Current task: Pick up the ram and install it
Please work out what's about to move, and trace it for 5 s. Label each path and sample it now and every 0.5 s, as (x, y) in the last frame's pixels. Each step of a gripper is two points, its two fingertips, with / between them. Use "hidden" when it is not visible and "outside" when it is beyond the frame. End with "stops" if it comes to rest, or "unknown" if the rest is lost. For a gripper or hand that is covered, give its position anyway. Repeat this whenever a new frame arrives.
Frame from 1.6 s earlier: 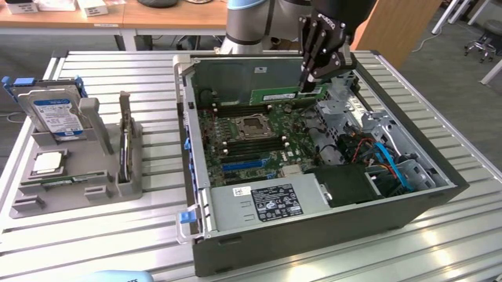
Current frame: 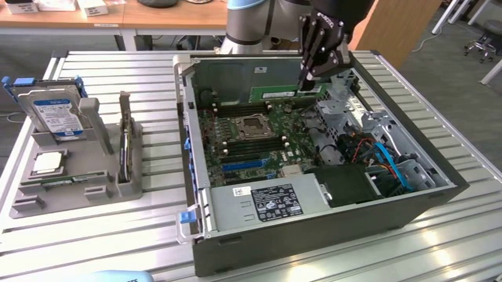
green RAM stick: (287, 92) (286, 89) (284, 86) (282, 83) (281, 80) (280, 80) (280, 81) (279, 84) (278, 88) (277, 92) (276, 93)
gripper: (300, 87)/(301, 88) (298, 84)/(299, 84) (296, 80)/(297, 81) (294, 78)/(295, 78) (293, 75)/(293, 76) (292, 74)/(292, 74) (291, 75)/(292, 76) (290, 80)/(290, 80) (289, 84)/(289, 84) (288, 87)/(288, 88) (287, 90)/(287, 91)

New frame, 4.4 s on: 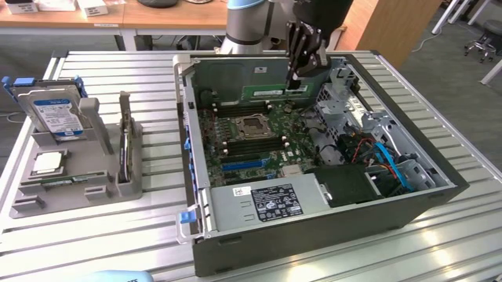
green RAM stick: (277, 92) (277, 93) (276, 94) (276, 95) (275, 97) (275, 99) (275, 102) (274, 105) (273, 108) (272, 111) (271, 114)
gripper: (288, 87)/(288, 87) (287, 90)/(287, 90) (287, 91)/(287, 92) (287, 91)/(287, 92) (286, 92)/(287, 93) (286, 94)/(286, 95) (285, 97)/(285, 98) (284, 101)/(284, 101) (283, 104)/(283, 105) (282, 107)/(282, 108) (281, 110)/(281, 111)

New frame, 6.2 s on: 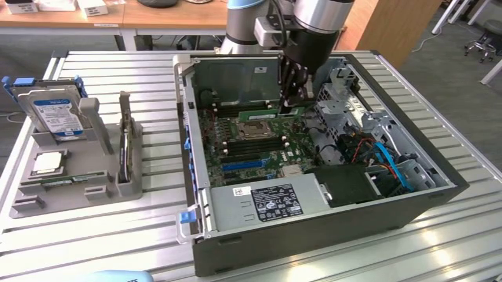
green RAM stick: (271, 115) (270, 114) (270, 113) (269, 113) (268, 114) (268, 116) (268, 118) (267, 120) (267, 121) stops
gripper: (280, 111)/(280, 111) (279, 110)/(279, 110) (278, 109)/(278, 110) (278, 108)/(278, 109) (277, 110)/(277, 110) (277, 112)/(277, 112) (276, 114)/(276, 114) (276, 115)/(276, 116) (275, 117)/(275, 118) stops

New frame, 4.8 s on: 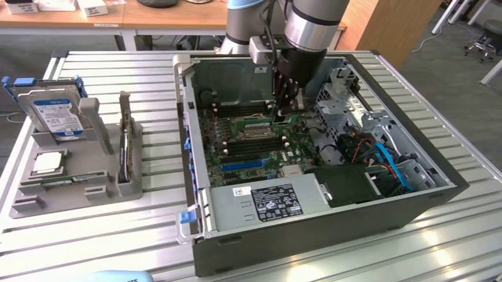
green RAM stick: (266, 124) (265, 125) (265, 127) (264, 128) (264, 128) (264, 129) (263, 129) (262, 130) (262, 131) stops
gripper: (274, 120)/(275, 120) (274, 121)/(274, 122) (273, 123)/(274, 123) (273, 124)/(273, 125) (273, 125)/(273, 126) (272, 125)/(273, 126) (271, 125)/(271, 126) (270, 125)/(270, 126) (270, 126)/(270, 127) (269, 128)/(270, 129) (269, 130)/(269, 131)

